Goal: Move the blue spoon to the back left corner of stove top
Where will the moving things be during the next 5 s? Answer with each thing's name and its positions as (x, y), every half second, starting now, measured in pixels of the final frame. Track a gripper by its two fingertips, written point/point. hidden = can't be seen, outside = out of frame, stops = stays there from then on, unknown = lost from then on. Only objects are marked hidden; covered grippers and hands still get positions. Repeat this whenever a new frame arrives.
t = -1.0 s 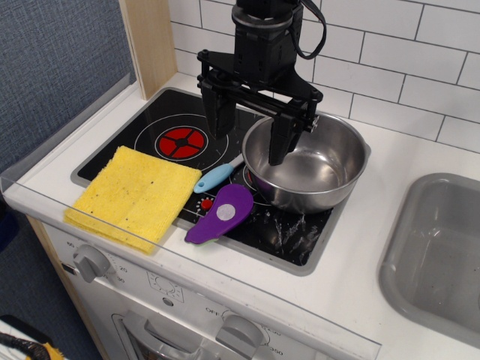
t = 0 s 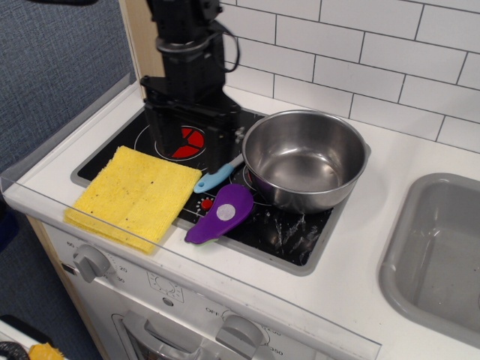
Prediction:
blue-handled spoon: (240, 157) (240, 157) (237, 155) (233, 153) (232, 147) stops
steel pot: (305, 161) (307, 161) (317, 159) (323, 158) (327, 157) (327, 157) (327, 157) (327, 157) (327, 157) (322, 151) (321, 148)
black robot gripper: (167, 153)/(215, 172) (174, 163)/(214, 183) (196, 166)/(226, 180) (207, 167)/(221, 174) (218, 139)/(227, 142) (173, 100)/(184, 102) (176, 133)/(206, 137) (196, 163)/(247, 169) (191, 154)/(242, 166) (193, 167)/(238, 175) (197, 171)/(231, 179)

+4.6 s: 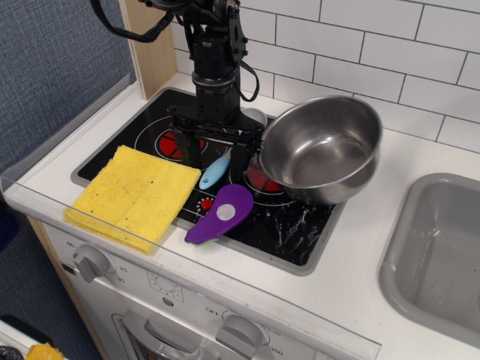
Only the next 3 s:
blue-handled spoon: (233, 148) (231, 147) (224, 129) (207, 83) (169, 87) (161, 102) (157, 111)
steel pot: (321, 150) (321, 148) (325, 148) (337, 153) stops
black robot gripper: (193, 169)/(237, 177) (198, 171)/(230, 179) (195, 154)/(218, 161) (179, 109)/(201, 113) (140, 110)/(159, 115) (133, 122)/(155, 130) (127, 122)/(159, 133)

